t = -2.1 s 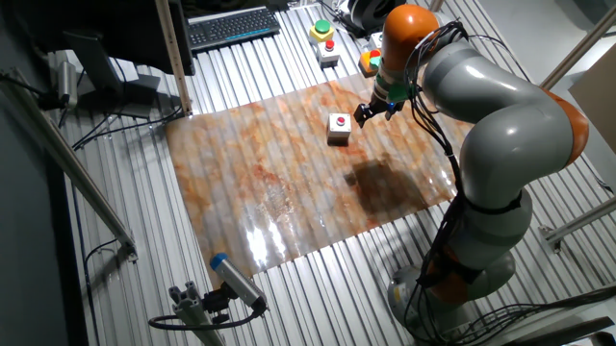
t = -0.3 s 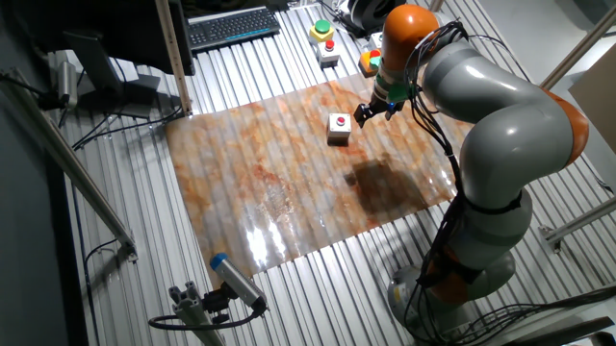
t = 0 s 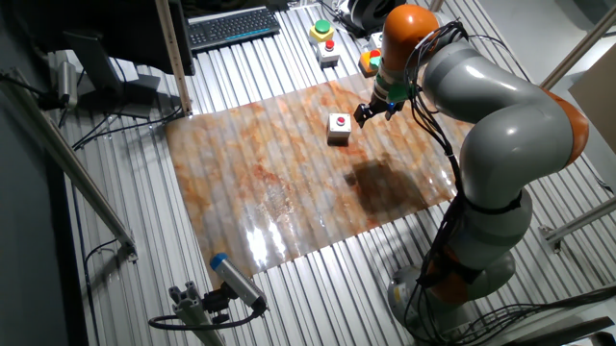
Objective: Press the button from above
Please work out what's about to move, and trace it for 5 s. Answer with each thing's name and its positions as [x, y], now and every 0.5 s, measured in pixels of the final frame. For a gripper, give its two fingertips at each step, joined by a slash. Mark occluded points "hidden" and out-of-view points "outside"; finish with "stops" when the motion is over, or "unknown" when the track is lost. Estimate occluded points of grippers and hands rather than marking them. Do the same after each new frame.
gripper: [360, 125]/[384, 118] [361, 124]/[382, 121] [366, 124]/[376, 123] [371, 124]/[371, 124] [371, 124]/[371, 124] [371, 124]/[371, 124] [369, 123]/[369, 123] [366, 121]/[366, 121] [362, 117]/[362, 117] [359, 111]/[359, 111] [354, 110]/[354, 110]

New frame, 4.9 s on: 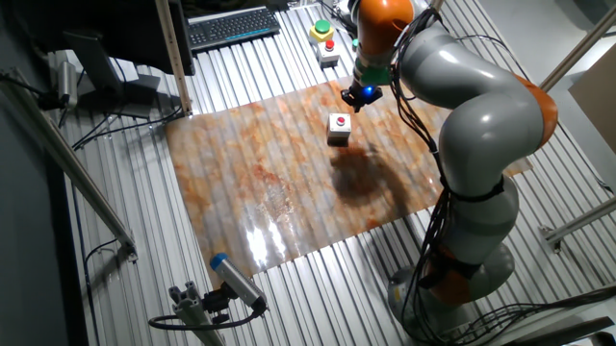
gripper: [355, 110]/[355, 110] [353, 110]/[353, 110] [353, 110]/[353, 110] [352, 107]/[352, 107] [349, 103]/[349, 103] [349, 103]/[349, 103] [345, 101]/[345, 101] stops

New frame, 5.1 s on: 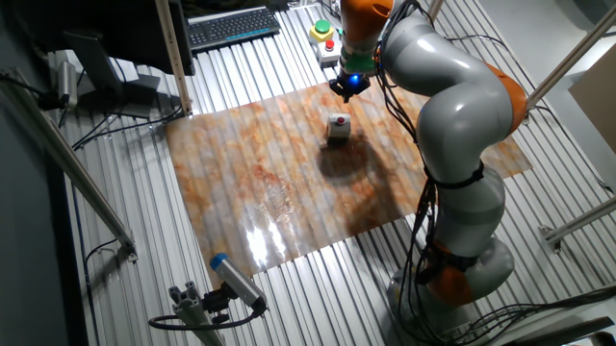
gripper: [344, 100]/[344, 100] [343, 101]/[344, 101] [338, 101]/[349, 101] [336, 101]/[351, 101] [333, 106]/[348, 107] [331, 108]/[346, 110] [329, 111]/[343, 112] stops

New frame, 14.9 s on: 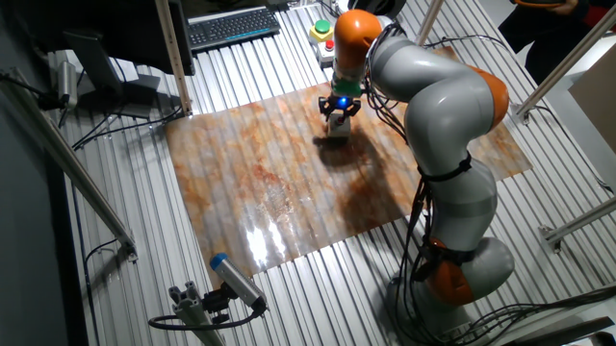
gripper: [326, 119]/[340, 120] [328, 116]/[341, 117] [329, 116]/[339, 117] [331, 114]/[339, 115] [334, 114]/[337, 115] [337, 112]/[337, 112] [340, 111]/[340, 111] [343, 113]/[343, 113] stops

